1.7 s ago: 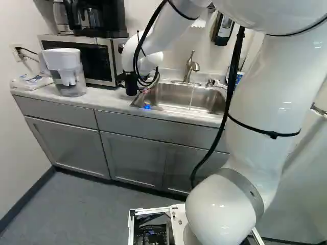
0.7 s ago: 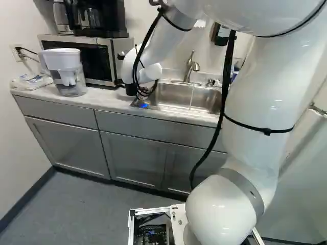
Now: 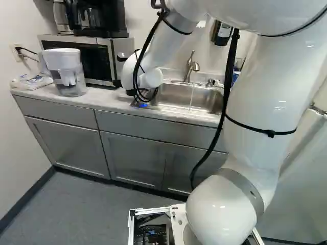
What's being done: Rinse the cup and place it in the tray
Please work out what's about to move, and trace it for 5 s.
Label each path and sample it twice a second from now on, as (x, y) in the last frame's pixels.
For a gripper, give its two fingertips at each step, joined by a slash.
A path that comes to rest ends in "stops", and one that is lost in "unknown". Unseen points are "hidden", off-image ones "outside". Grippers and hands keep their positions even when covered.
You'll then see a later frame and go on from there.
robot gripper: (117, 82)/(141, 85) (117, 82)/(141, 84) (118, 82)/(142, 84) (123, 81)/(138, 83) (125, 79)/(139, 81) (126, 76)/(140, 78) (129, 72)/(144, 74) (134, 68)/(149, 70) (140, 66)/(156, 68) (148, 67)/(164, 69) (156, 68)/(171, 71)

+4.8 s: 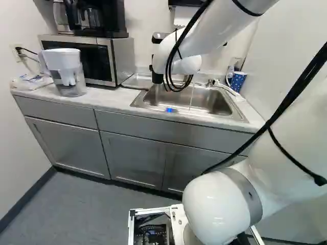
robot gripper: (153, 67)/(169, 69) (160, 70)/(175, 72) (166, 73)/(181, 75) (171, 76)/(186, 78) (175, 80)/(190, 82) (178, 83)/(193, 85) (182, 87)/(197, 89) (185, 88)/(200, 90) stops

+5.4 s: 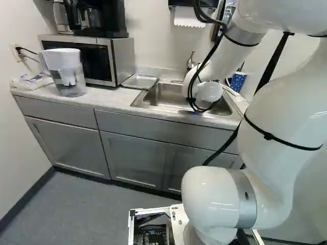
robot gripper: (185, 86)/(200, 88) (185, 86)/(200, 88) (185, 86)/(200, 88) (185, 86)/(200, 88) (185, 86)/(200, 88) (185, 86)/(200, 88) (185, 86)/(200, 88) (185, 86)/(200, 88) (184, 86)/(199, 88) (182, 86)/(197, 88) (178, 86)/(193, 88)

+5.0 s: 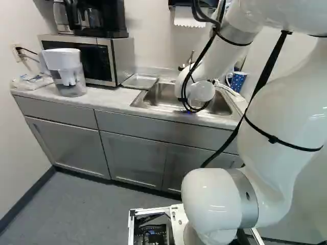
robot gripper: (178, 86)/(193, 88) (172, 83)/(187, 85) (166, 79)/(180, 81) (165, 76)/(180, 78) (163, 71)/(178, 73) (161, 66)/(177, 68) (160, 61)/(175, 63) (159, 59)/(175, 62) (160, 57)/(174, 63) (161, 55)/(173, 65) (163, 54)/(171, 66)

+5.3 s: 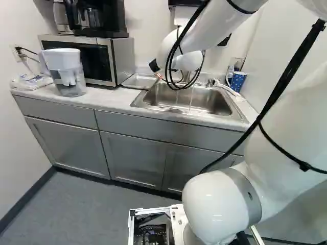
robot gripper: (165, 53)/(170, 67) (166, 52)/(168, 67) (169, 52)/(166, 67) (171, 52)/(164, 66) (173, 53)/(162, 64) (173, 53)/(162, 64) (174, 54)/(162, 64) (171, 52)/(164, 66) (169, 52)/(166, 67) (166, 52)/(169, 67) (165, 52)/(170, 67)

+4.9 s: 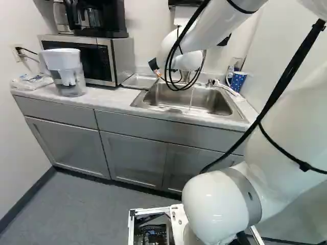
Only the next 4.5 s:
robot gripper: (165, 52)/(170, 67) (163, 54)/(172, 66) (161, 55)/(173, 65) (160, 57)/(174, 63) (159, 59)/(175, 61) (159, 59)/(174, 61) (153, 58)/(167, 61) (147, 61)/(160, 63) (142, 65)/(155, 66) (139, 67)/(151, 68)

